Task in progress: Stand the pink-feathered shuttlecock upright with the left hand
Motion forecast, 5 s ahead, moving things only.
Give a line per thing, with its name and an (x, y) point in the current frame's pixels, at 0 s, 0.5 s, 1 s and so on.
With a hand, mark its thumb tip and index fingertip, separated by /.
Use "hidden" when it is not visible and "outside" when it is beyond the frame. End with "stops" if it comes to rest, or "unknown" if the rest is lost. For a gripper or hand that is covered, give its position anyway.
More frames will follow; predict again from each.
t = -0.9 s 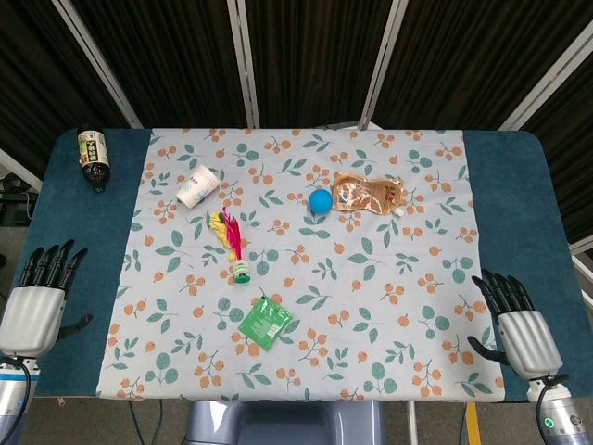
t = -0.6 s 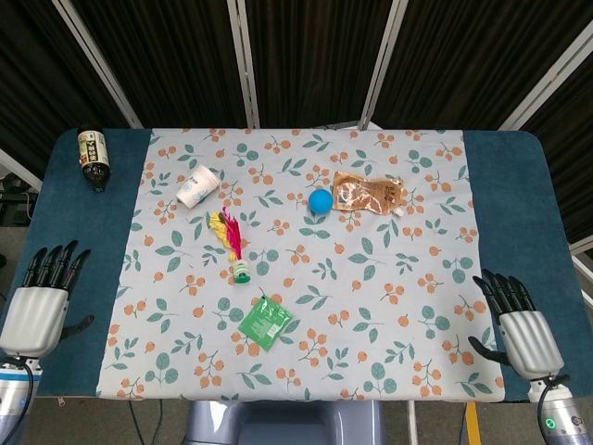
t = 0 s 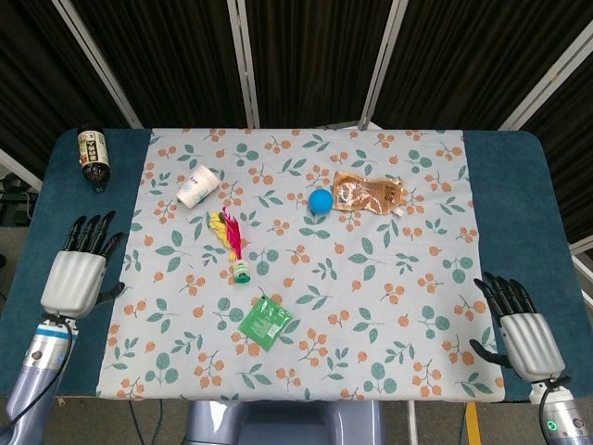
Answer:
pink and yellow feathered shuttlecock: (232, 242) (232, 242) (232, 242) (232, 242) (232, 242) (232, 242) (232, 242) (234, 242) (240, 242) (243, 223) (246, 247)
left robot hand: (123, 285)/(122, 233) (166, 224)/(170, 206) (201, 222)/(208, 203) (221, 221)/(230, 205) (226, 221)/(234, 208) (225, 221)/(232, 208) (226, 221)/(232, 211) (228, 220)/(234, 212) (239, 217)/(245, 210) (245, 218)/(250, 210) (249, 229)/(255, 221)

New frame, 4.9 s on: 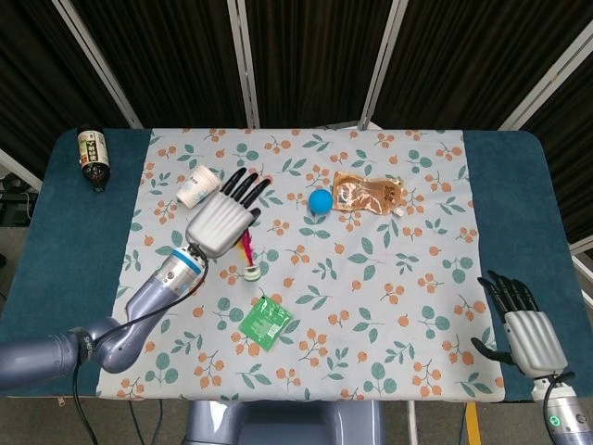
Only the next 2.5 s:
pink and yellow feathered shuttlecock: (246, 247) (248, 250) (246, 265) (240, 277) (236, 287) (229, 296)
left robot hand: (249, 225)/(256, 217) (246, 243)/(253, 236) (244, 259)/(250, 251) (242, 270)/(250, 262) (240, 284)/(259, 264) (220, 289)/(243, 252)

